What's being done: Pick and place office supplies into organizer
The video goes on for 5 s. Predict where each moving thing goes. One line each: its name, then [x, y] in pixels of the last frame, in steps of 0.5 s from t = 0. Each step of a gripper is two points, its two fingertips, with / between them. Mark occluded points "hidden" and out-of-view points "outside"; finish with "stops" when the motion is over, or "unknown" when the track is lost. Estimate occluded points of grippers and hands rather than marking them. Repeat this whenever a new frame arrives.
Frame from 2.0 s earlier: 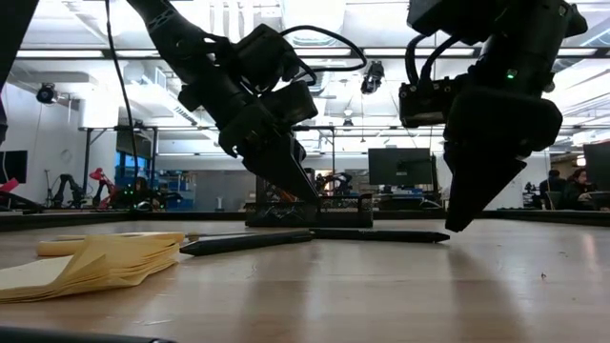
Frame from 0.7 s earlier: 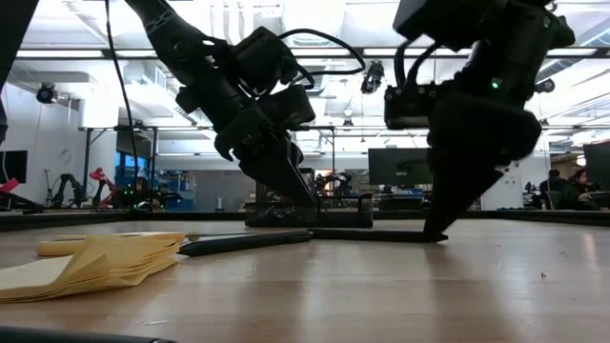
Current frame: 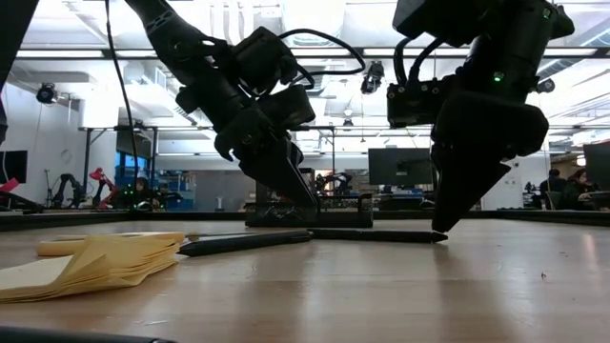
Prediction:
black pen with white lettering: [376, 235] [371, 232] [368, 222] [369, 221] [370, 225] [369, 225] [369, 226] [369, 227] [369, 228] [350, 204] [274, 139]
robot's left gripper: [312, 204]/[309, 203] [312, 204]/[309, 203] [310, 201]/[306, 198] [308, 202]/[304, 199] [317, 211]/[313, 210] [314, 213]/[311, 211] [309, 216]/[306, 214] [311, 214]/[307, 213] [311, 234]/[310, 234] [302, 193]/[301, 193] [241, 105]/[240, 106]
robot's right gripper: [438, 232]/[438, 231] [434, 242]/[434, 241] [438, 245]/[438, 245] [440, 247]/[440, 247] [438, 246]/[438, 246] [437, 246]/[437, 245] [437, 246]/[437, 245] [436, 246]/[436, 245] [437, 246]/[436, 245] [459, 223]/[458, 223] [470, 197]/[469, 196]

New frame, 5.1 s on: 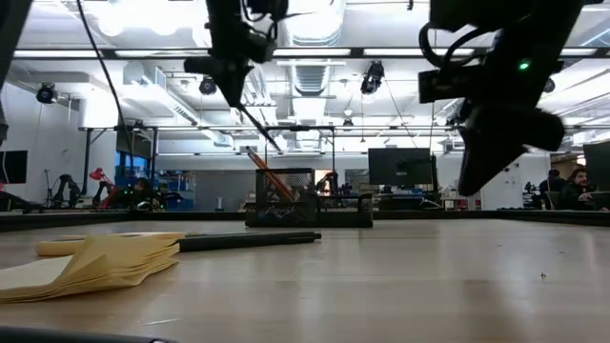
black pen with white lettering: [258, 126] [279, 177] [280, 181] stops
black pen: [242, 241] [242, 241] [242, 241] [242, 241] [242, 241] [242, 241] [242, 241] [242, 241] [242, 241] [252, 240] [271, 232]
robot's left gripper: [236, 104]/[235, 105] [265, 152]/[263, 153] [260, 119]/[255, 125] [215, 135]/[213, 133] [157, 194]/[157, 194] [161, 230]/[161, 230] [167, 231]/[167, 231] [151, 214]/[151, 210] [161, 221]/[161, 217] [174, 246]/[175, 244] [191, 263]/[191, 263]
robot's right gripper: [464, 197]/[464, 196] [456, 194]/[455, 193] [428, 198]/[427, 197] [338, 156]/[337, 156] [335, 167]/[333, 167] [337, 170]/[336, 170] [336, 171]/[335, 171] [327, 166]/[326, 166] [331, 173]/[330, 173] [331, 173]/[330, 173] [353, 178]/[351, 179]

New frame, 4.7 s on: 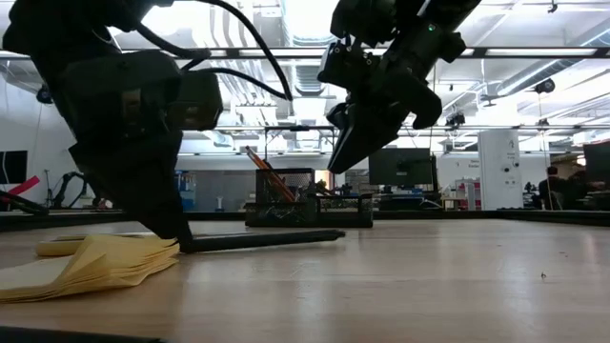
black pen: [259, 240] [279, 227] [291, 224] [299, 224] [320, 177] [326, 135] [309, 138] [299, 166] [291, 189] stops
robot's left gripper: [179, 251]/[179, 250] [188, 276]/[188, 276] [203, 281]/[203, 281] [220, 273]/[220, 273] [242, 224]/[242, 224] [189, 144]/[189, 144] [189, 130]/[189, 130] [179, 146]/[179, 146] [175, 148]/[175, 148] [107, 204]/[107, 203] [96, 211]/[95, 210]
robot's right gripper: [332, 173]/[331, 173] [371, 182]/[369, 183] [370, 193]/[358, 198] [364, 211]/[349, 215] [354, 225]/[352, 224] [339, 121]/[337, 119] [339, 136]/[336, 134] [320, 153]/[317, 151] [300, 158]/[291, 147] [269, 137]/[257, 137] [269, 182]/[258, 182]

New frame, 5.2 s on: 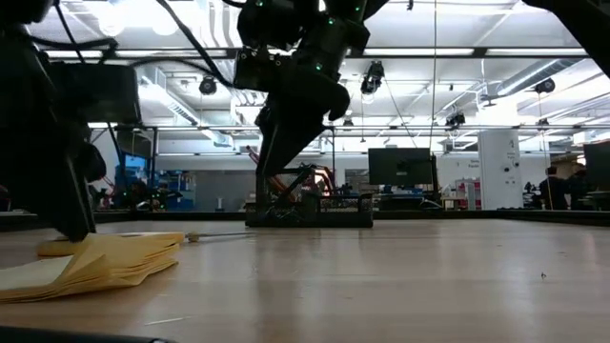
yellow-handled scissors: [138, 241] [139, 239] [144, 238] [145, 238] [159, 242] [156, 242] [154, 243] [156, 243] [180, 172] [210, 128] [238, 134]
robot's left gripper: [85, 236]/[79, 232] [84, 201]/[81, 199] [80, 235]/[77, 236] [96, 230]/[95, 233] [105, 232]/[100, 232] [104, 234]/[96, 233] [93, 260]/[77, 265] [79, 300]/[68, 306] [128, 180]/[122, 183] [202, 89]/[197, 91] [229, 113]/[224, 114]
robot's right gripper: [267, 175]/[260, 177] [278, 172]/[267, 174] [276, 175]/[269, 175] [276, 175]/[268, 174] [276, 175]/[269, 175] [276, 176]/[270, 176] [277, 176]/[271, 176] [292, 181]/[286, 181] [346, 119]/[349, 121] [403, 106]/[413, 110] [398, 100]/[405, 103]

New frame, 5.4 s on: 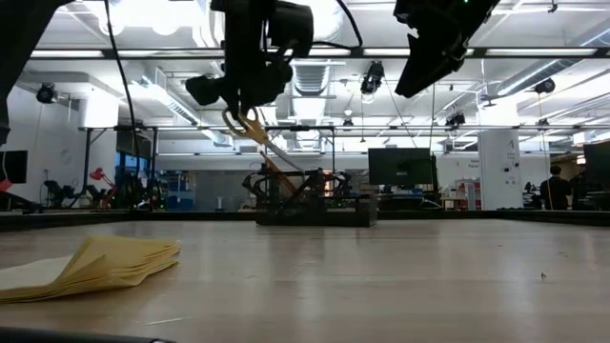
yellow-handled scissors: [260, 138] [266, 156] [276, 171] [284, 177] [284, 177] [284, 177] [284, 177] [284, 177] hidden hidden hidden
yellow sticky note pad: [91, 269] [91, 269] [91, 269] [91, 269] [91, 269] [91, 269] [91, 269] [98, 266] [116, 258] [134, 251] [154, 248]
robot's left gripper: [242, 115]/[237, 116] [246, 120]/[241, 122] [264, 143]/[256, 147] [275, 119]/[263, 129] [241, 124]/[242, 122] [140, 103]/[118, 59] [57, 163]/[44, 113] [16, 270]/outside [41, 256]/outside [80, 297]/[41, 290] [160, 269]/[152, 258]
robot's right gripper: [397, 97]/[403, 99] [401, 103]/[406, 105] [406, 110]/[409, 111] [408, 115]/[411, 115] [423, 130]/[421, 134] [371, 97]/[371, 112] [361, 135]/[365, 170] [278, 203]/[257, 190] [201, 220]/[189, 189] [253, 277]/[219, 233] [222, 286]/[181, 234]

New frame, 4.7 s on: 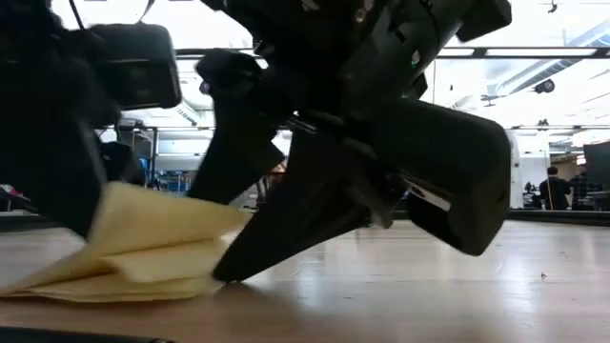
yellow sticky note pad: [141, 248] [162, 249] [195, 220] [305, 147] [363, 135] [355, 185] [351, 206] [351, 211] stops
black pen: [76, 337] [76, 337] [76, 337] [76, 337] [76, 337] [76, 337] [76, 337] [76, 337] [76, 337] [83, 336] [135, 316]
robot's left gripper: [119, 285]/[98, 278] [164, 266]/[157, 254] [169, 255]/[161, 237] [116, 139]/[108, 115] [125, 123]/[122, 97] [143, 147]/[149, 128] [149, 155]/[158, 136] [151, 153]/[160, 133] [28, 101]/outside outside outside
robot's right gripper: [228, 272]/[193, 225] [229, 290]/[193, 245] [216, 266]/[211, 260] [313, 139]/[313, 139] [362, 143]/[362, 143] [354, 190]/[354, 190] [347, 203]/[348, 202] [366, 205]/[364, 195] [369, 137]/[340, 148] [335, 111]/[332, 132] [318, 91]/[322, 117]

